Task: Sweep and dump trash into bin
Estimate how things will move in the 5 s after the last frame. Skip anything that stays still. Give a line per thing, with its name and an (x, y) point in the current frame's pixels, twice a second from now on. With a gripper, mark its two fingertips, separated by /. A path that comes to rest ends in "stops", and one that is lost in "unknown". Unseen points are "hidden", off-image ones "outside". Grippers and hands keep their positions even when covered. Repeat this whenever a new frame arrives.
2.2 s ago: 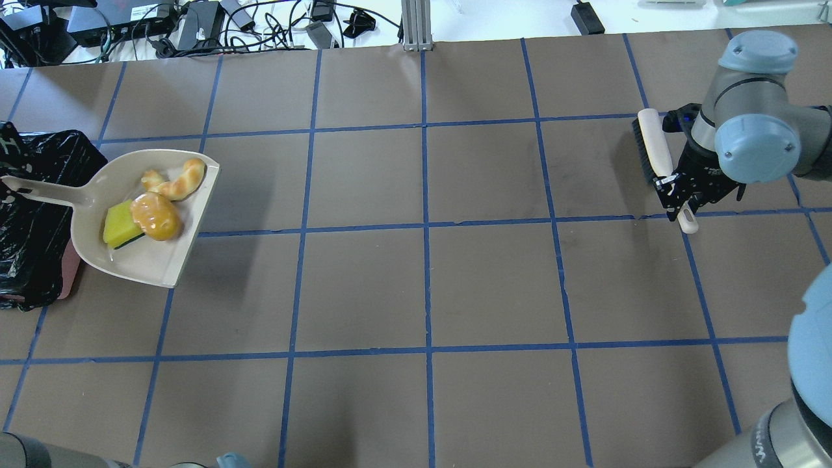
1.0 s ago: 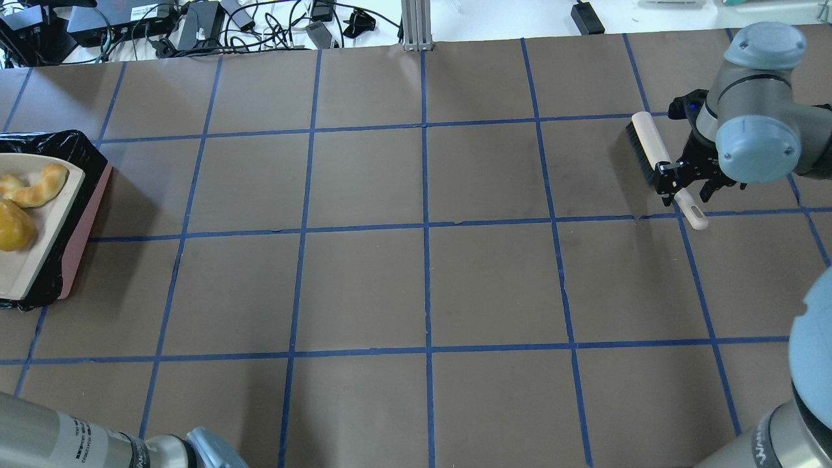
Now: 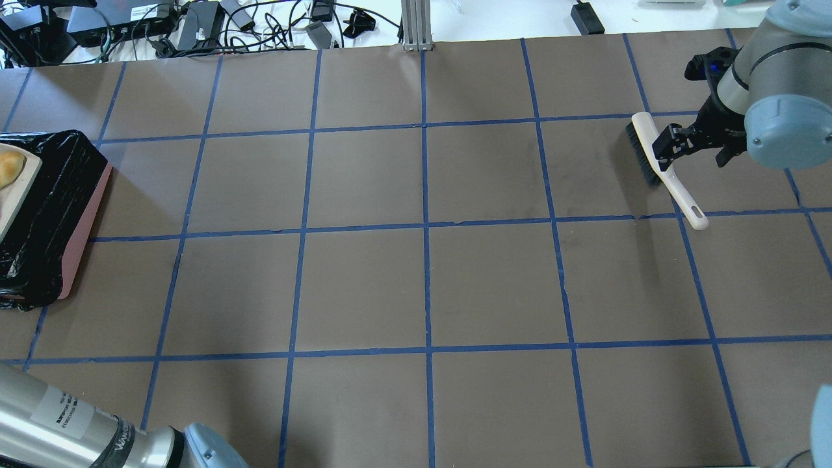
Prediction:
beige dustpan: (10, 189) (7, 180) (5, 178) (4, 173) (4, 167) (2, 159) (1, 145) (4, 141) (5, 135) (3, 120) (5, 128)
toy croissant: (5, 168) (2, 169) (1, 169) hidden hidden hidden hidden hidden (3, 130) hidden hidden
robot's right gripper: (663, 167)/(716, 163) (664, 152)/(719, 150) (665, 130)/(724, 128) (638, 122)/(698, 115) (614, 121)/(675, 114) (595, 122)/(656, 114) (594, 124)/(656, 116) (575, 128)/(639, 121) stops

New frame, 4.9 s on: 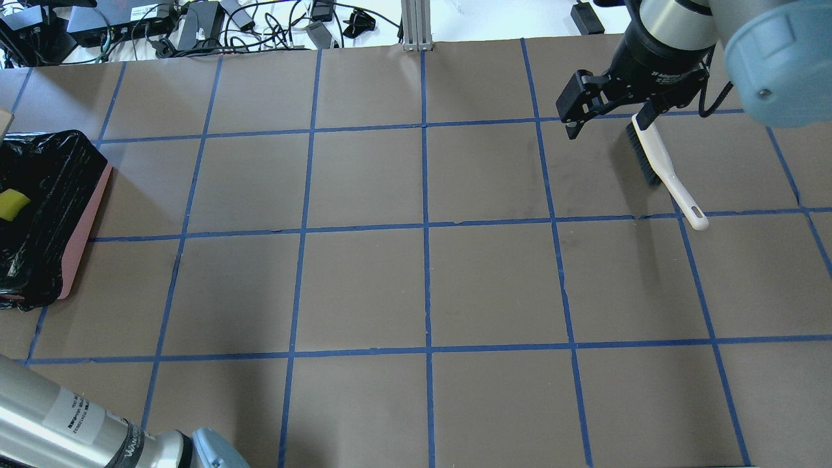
beige dustpan: (4, 122) (7, 147) (14, 170) (34, 172) (84, 154) (151, 132) (200, 115) (225, 116) (249, 137) (260, 152) (264, 151)
robot's left gripper: outside outside outside outside outside/(11, 89) (73, 98)/(86, 85) (108, 101)/(114, 88) (138, 114)/(141, 102) (164, 130)/(168, 119) (172, 148)/(177, 136) (177, 148)/(181, 136)

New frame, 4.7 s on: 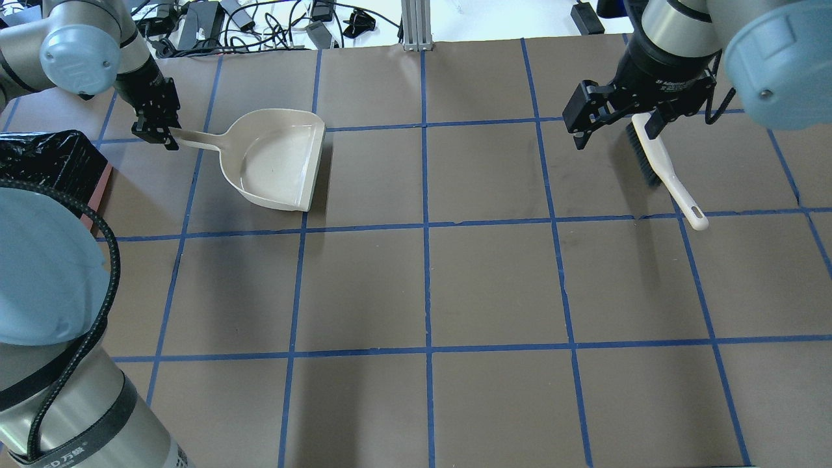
beige dustpan: (263, 156) (266, 146) (272, 154) (276, 168) (276, 169) (274, 164) (276, 168) (277, 173) stops
robot's left gripper: (174, 150)/(179, 138) (181, 147)/(184, 134) (188, 157)/(190, 144) (189, 168)/(193, 156) (189, 165)/(192, 152) (190, 165)/(193, 152) (193, 168)/(195, 155) (193, 174)/(197, 161) (186, 178)/(195, 142) (174, 169)/(183, 131) (151, 162)/(162, 122)

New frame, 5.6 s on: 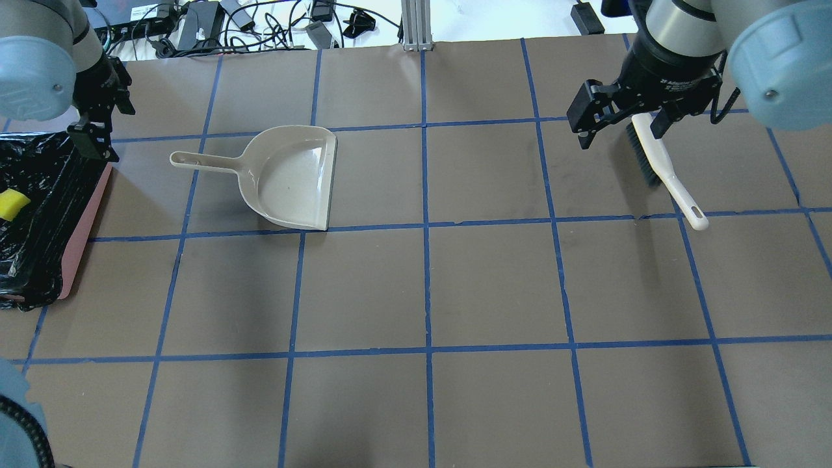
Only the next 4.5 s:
robot's left gripper: (113, 161)/(128, 117) (83, 179)/(107, 131) (82, 180)/(132, 136) (124, 169)/(191, 140) (185, 161)/(254, 146) (214, 160)/(280, 153) (197, 163)/(264, 165) (197, 171)/(264, 175) stops

